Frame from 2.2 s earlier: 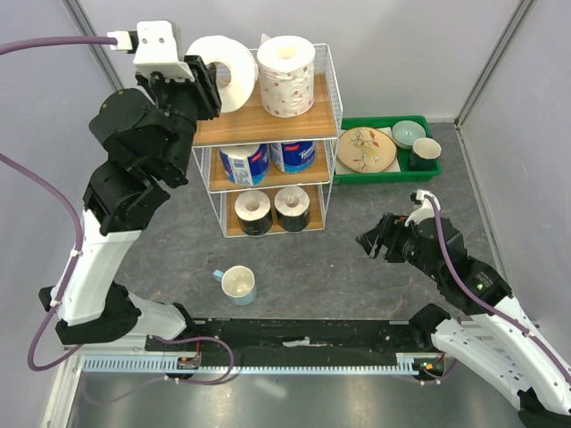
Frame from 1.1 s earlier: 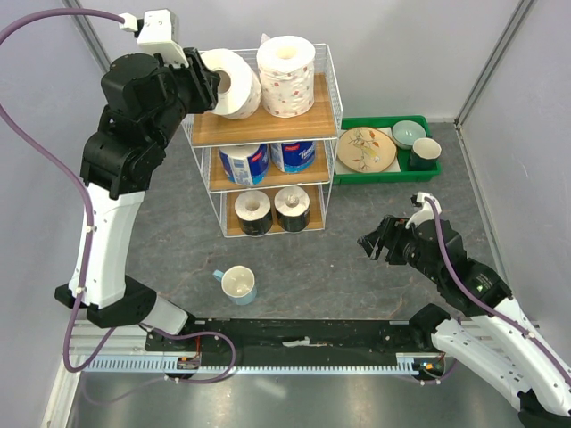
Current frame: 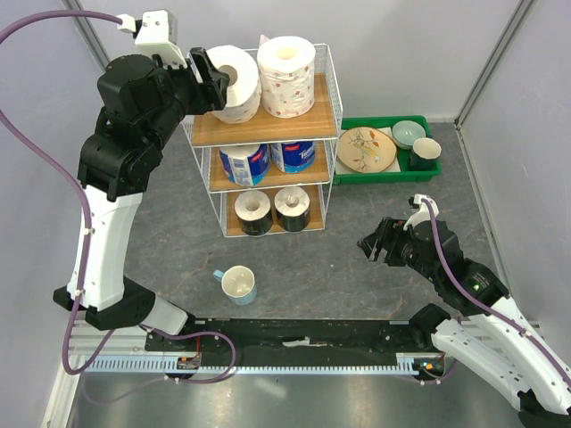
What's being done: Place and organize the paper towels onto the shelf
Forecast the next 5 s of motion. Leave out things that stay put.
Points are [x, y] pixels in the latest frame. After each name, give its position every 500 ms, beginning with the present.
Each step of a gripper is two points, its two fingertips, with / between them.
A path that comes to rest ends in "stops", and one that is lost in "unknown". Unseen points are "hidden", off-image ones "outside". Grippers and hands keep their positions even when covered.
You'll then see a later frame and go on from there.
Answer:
robot's left gripper: [198, 78]/[227, 76] [198, 68]/[229, 65] [198, 65]/[228, 62] [200, 60]/[230, 57] [196, 61]/[226, 58] [174, 64]/[205, 63] [160, 69]/[193, 65] [148, 66]/[183, 58] [146, 70]/[180, 61] [153, 71]/[186, 64] [164, 71]/[196, 66]
robot's right gripper: [359, 242]/[382, 244] [359, 243]/[382, 244] [360, 242]/[383, 244] [365, 245]/[389, 247] [374, 237]/[399, 240] [382, 187]/[412, 190] [375, 80]/[413, 81] [342, 48]/[381, 47] [344, 34]/[382, 35] [328, 42]/[363, 42] [317, 46]/[351, 44]

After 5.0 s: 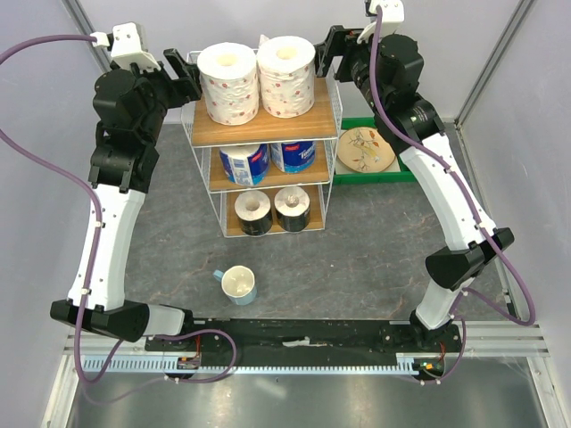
robot's left gripper: [164, 71]/[196, 66] [167, 71]/[199, 67] [171, 71]/[201, 68] [174, 74]/[205, 72] [168, 82]/[199, 79] [125, 93]/[161, 87] [166, 178]/[193, 179] [199, 198]/[219, 198] [216, 195]/[229, 195] [241, 195]/[255, 195] [238, 185]/[251, 183]
robot's right gripper: [317, 46]/[351, 44] [312, 49]/[345, 46] [313, 51]/[346, 48] [319, 52]/[352, 49] [321, 52]/[355, 50] [378, 60]/[414, 66] [395, 137]/[427, 143] [404, 173]/[433, 181] [405, 184]/[434, 192] stops

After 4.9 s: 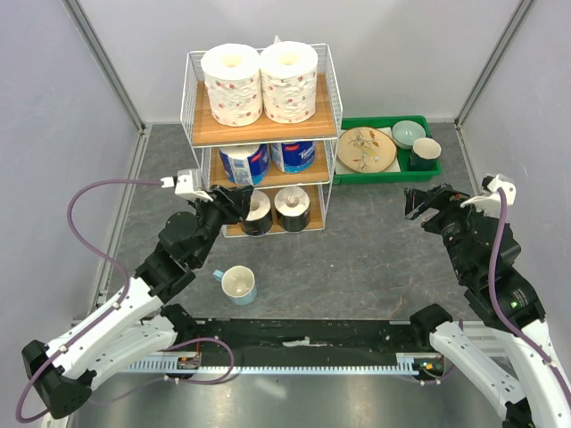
robot's left gripper: [237, 187]/[250, 185] [241, 176]/[254, 174] [245, 172]/[258, 171] [244, 169]/[257, 168] [243, 166]/[256, 164] [235, 163]/[250, 161] [211, 176]/[225, 175] [218, 219]/[231, 217] [229, 242]/[241, 239] [235, 241]/[247, 238] [239, 235]/[249, 233]
robot's right gripper: [408, 187]/[437, 196] [409, 187]/[438, 196] [410, 190]/[440, 199] [411, 191]/[440, 200] [411, 192]/[441, 201] [412, 193]/[441, 202] [406, 197]/[436, 206] [366, 229]/[389, 232] [339, 237]/[358, 239] [318, 234]/[336, 238] [308, 229]/[323, 234]

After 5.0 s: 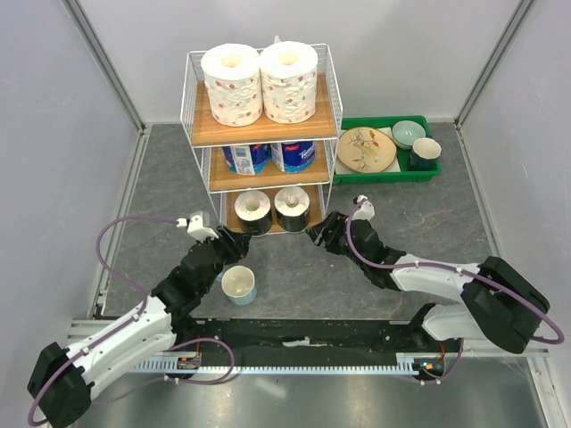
robot's left gripper: [239, 236]/[249, 233] [240, 234]/[249, 231] [241, 232]/[249, 230] [245, 230]/[253, 228] [248, 224]/[255, 222] [250, 222]/[257, 220] [250, 222]/[258, 220] [251, 221]/[259, 219] [252, 220]/[259, 218] [240, 217]/[248, 215] [219, 232]/[228, 229]
robot's right gripper: [308, 229]/[323, 235] [303, 222]/[315, 227] [301, 218]/[310, 222] [298, 216]/[307, 220] [298, 216]/[307, 220] [297, 216]/[306, 219] [296, 215]/[305, 219] [296, 216]/[305, 219] [295, 216]/[304, 219] [297, 211]/[306, 215] [322, 229]/[333, 231]

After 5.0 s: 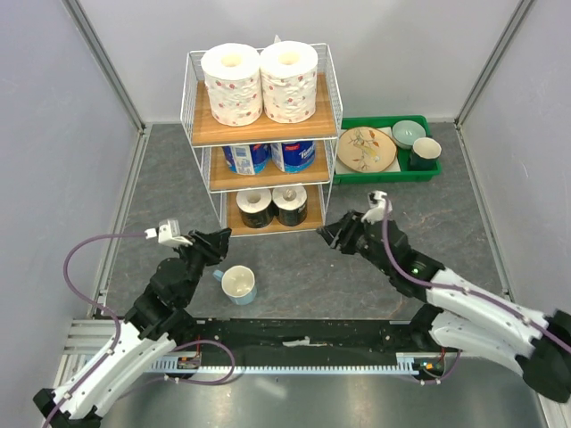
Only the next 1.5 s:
robot's left gripper: [220, 231]/[229, 228] [200, 242]/[211, 238] [175, 247]/[196, 237] [165, 252]/[186, 240]
robot's right gripper: [319, 229]/[330, 231] [356, 241]/[375, 244] [395, 235]/[418, 245] [418, 236]/[436, 250]

